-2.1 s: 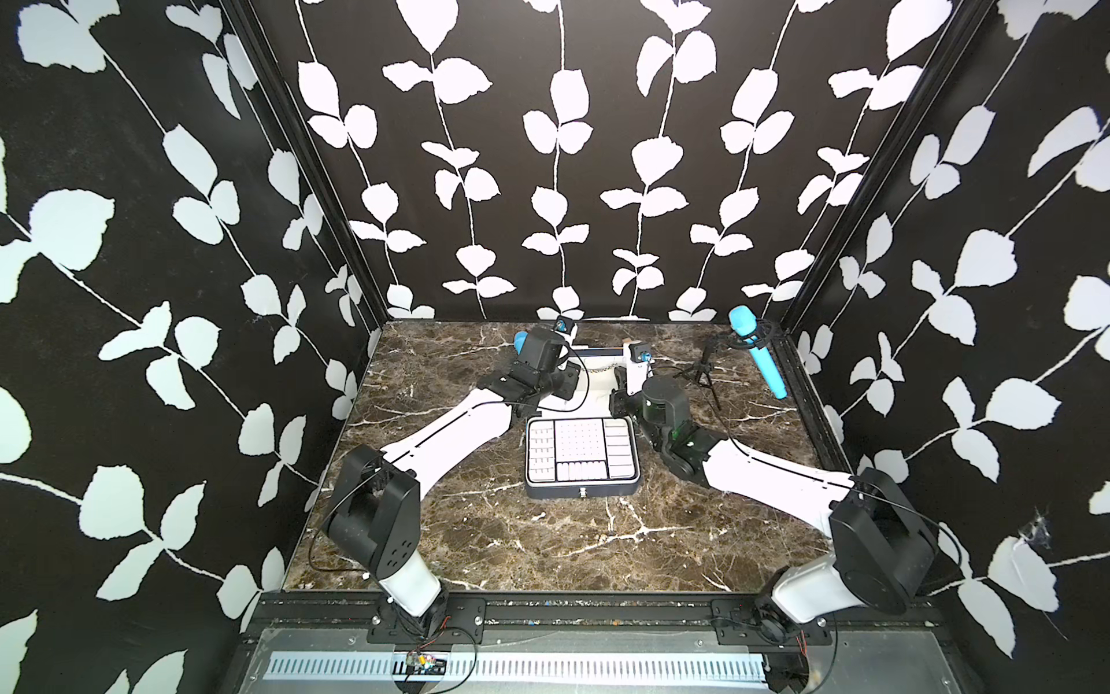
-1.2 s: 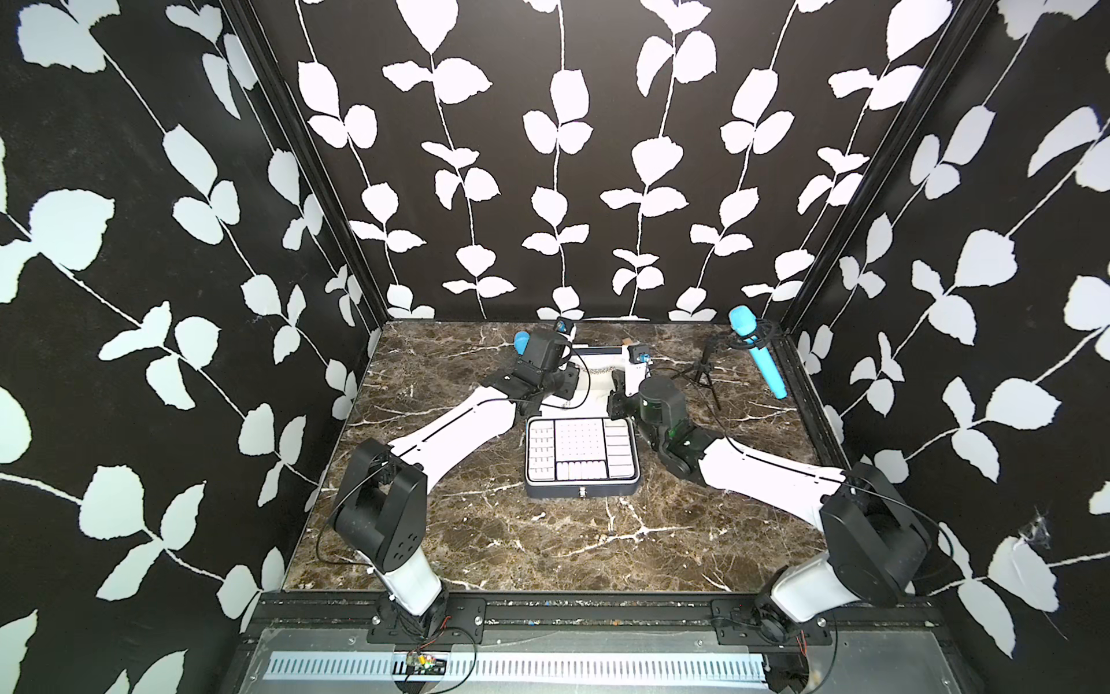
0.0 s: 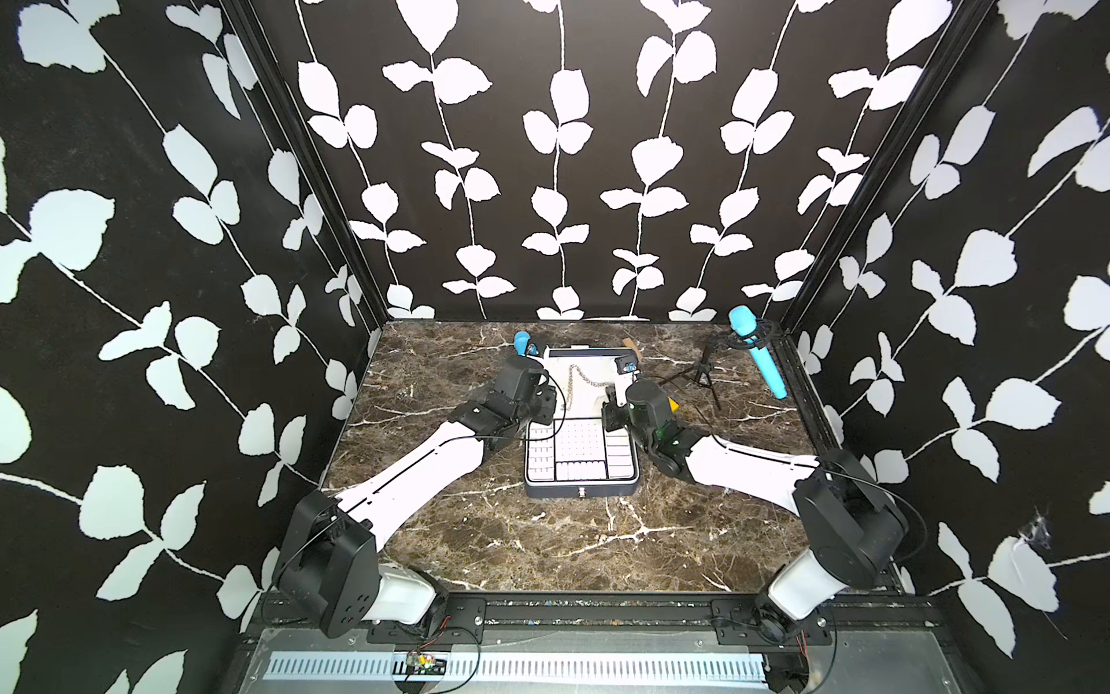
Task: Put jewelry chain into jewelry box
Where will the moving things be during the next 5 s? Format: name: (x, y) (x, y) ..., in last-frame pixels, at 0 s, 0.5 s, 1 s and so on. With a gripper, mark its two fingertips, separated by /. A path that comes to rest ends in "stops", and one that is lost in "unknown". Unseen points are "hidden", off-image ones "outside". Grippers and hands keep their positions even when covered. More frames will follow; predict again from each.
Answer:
robot's left gripper: (535, 388)/(552, 392) (532, 396)/(549, 399) (531, 399)/(548, 402) (532, 400)/(548, 403) (531, 401)/(548, 404) (530, 400)/(548, 403) (517, 412)/(536, 411) (513, 445)/(532, 441) (513, 456)/(532, 451) stops
robot's right gripper: (608, 388)/(609, 388) (604, 397)/(605, 397) (601, 401)/(602, 401) (599, 404)/(600, 404) (596, 406)/(600, 405) (597, 408)/(614, 403) (603, 398)/(623, 373) (587, 378)/(598, 337) (586, 377)/(589, 336) (578, 372)/(580, 333) (576, 369)/(578, 337)

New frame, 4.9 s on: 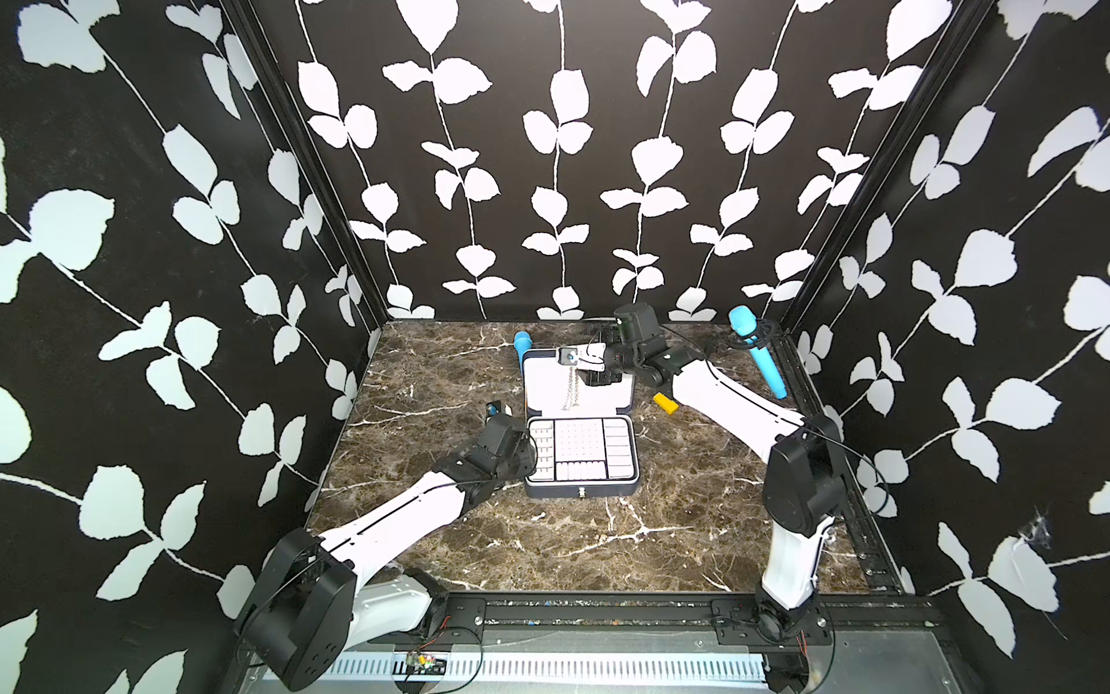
robot's left gripper: (514, 456)/(533, 451) (512, 462)/(530, 458) (511, 465)/(529, 460) (509, 465)/(528, 460) (506, 466)/(525, 461) (506, 466)/(525, 462) (506, 465)/(525, 461) (506, 465)/(525, 461) (506, 465)/(525, 461) (504, 466)/(523, 462) (508, 412)/(528, 409)
robot's right gripper: (577, 370)/(578, 337) (575, 366)/(576, 344) (574, 361)/(576, 346) (575, 367)/(578, 338) (576, 350)/(585, 316) (572, 364)/(582, 327) (570, 365)/(579, 331) (571, 362)/(576, 341) (571, 358)/(574, 345) (572, 364)/(581, 335) (602, 312)/(628, 295)

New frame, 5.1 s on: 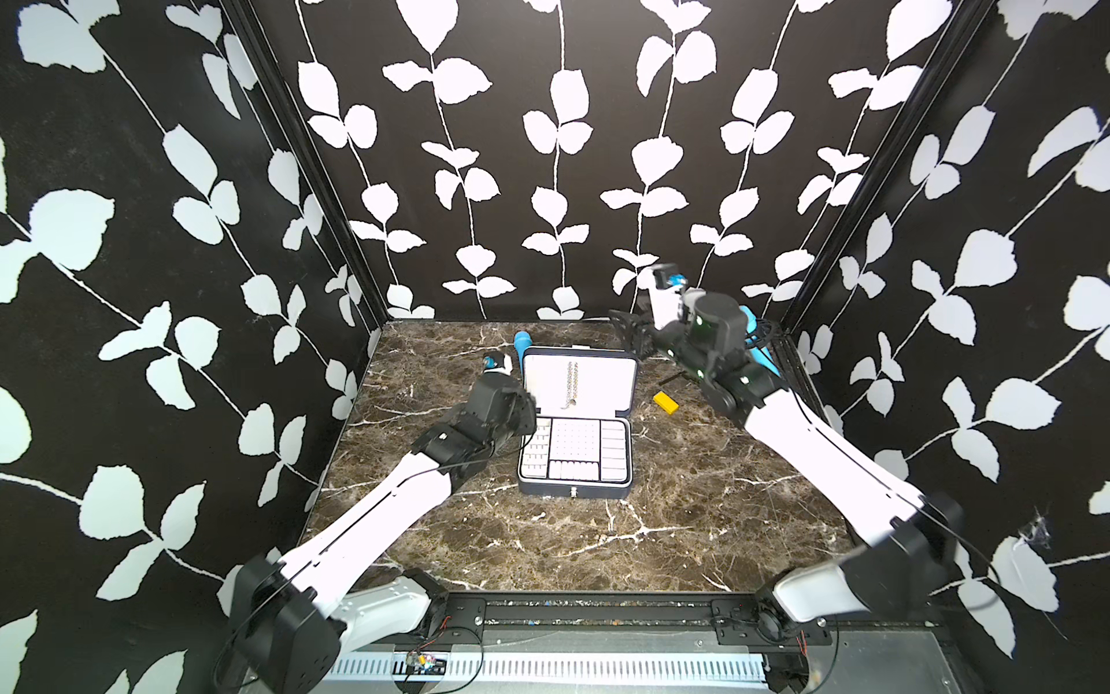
robot's left gripper: (513, 404)/(533, 401) (546, 385)/(564, 386) (554, 389)/(572, 392) (554, 389)/(572, 391) (554, 388)/(571, 389) (558, 387)/(572, 388) (562, 387)/(573, 387) (568, 385)/(569, 385) (568, 383)/(568, 383) (563, 372)/(563, 372) (561, 366)/(561, 366)
robot's right gripper: (609, 314)/(635, 302) (608, 400)/(625, 412) (598, 391)/(607, 409) (601, 384)/(605, 398) (601, 391)/(601, 392) stops

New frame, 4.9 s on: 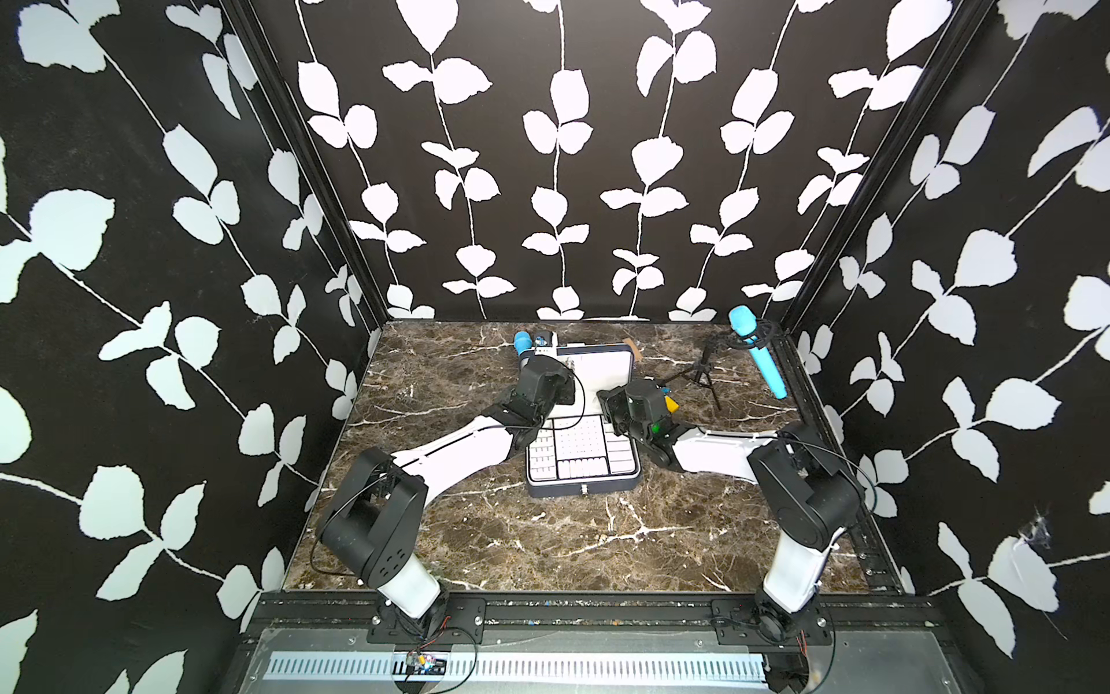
robot's left gripper: (561, 368)/(562, 368) (562, 358)/(562, 358) (562, 358)/(562, 358) (562, 358)/(562, 358) (566, 370)/(566, 370) (563, 372)/(563, 372) (557, 383)/(565, 385) (552, 385)/(563, 387) (552, 384)/(563, 385) (552, 386)/(567, 387) (555, 394)/(569, 394)

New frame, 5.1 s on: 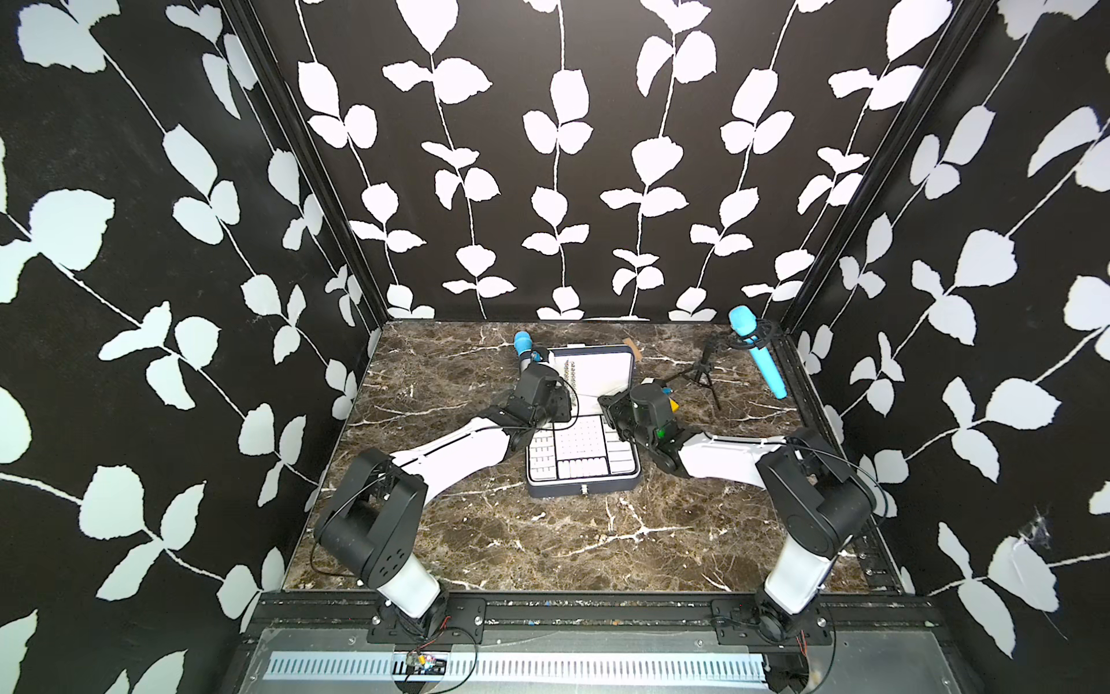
robot's left gripper: (555, 395)/(568, 394) (561, 389)/(568, 389) (566, 386)/(566, 386) (555, 396)/(563, 395) (558, 392)/(566, 393) (564, 390)/(569, 390) (566, 389)/(566, 389) (567, 384)/(567, 384) (561, 381)/(570, 381) (551, 377)/(565, 377) (532, 379)/(549, 379)

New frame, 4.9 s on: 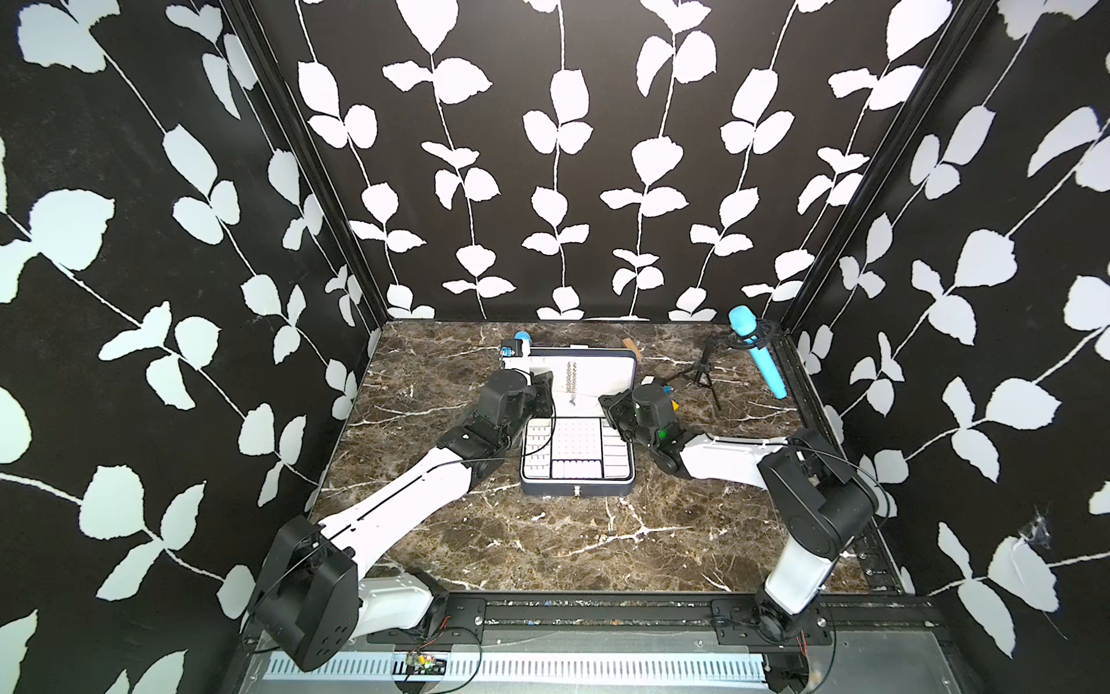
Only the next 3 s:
robot's left gripper: (534, 375)/(550, 375) (528, 384)/(545, 384) (523, 386)/(542, 386) (455, 386)/(503, 377) (434, 396)/(479, 399) (414, 418)/(456, 416) (427, 412)/(468, 413)
robot's right gripper: (600, 398)/(600, 398) (599, 394)/(601, 397) (595, 382)/(605, 397) (629, 394)/(656, 407) (676, 386)/(719, 383) (714, 415)/(758, 413) (720, 420)/(763, 422)

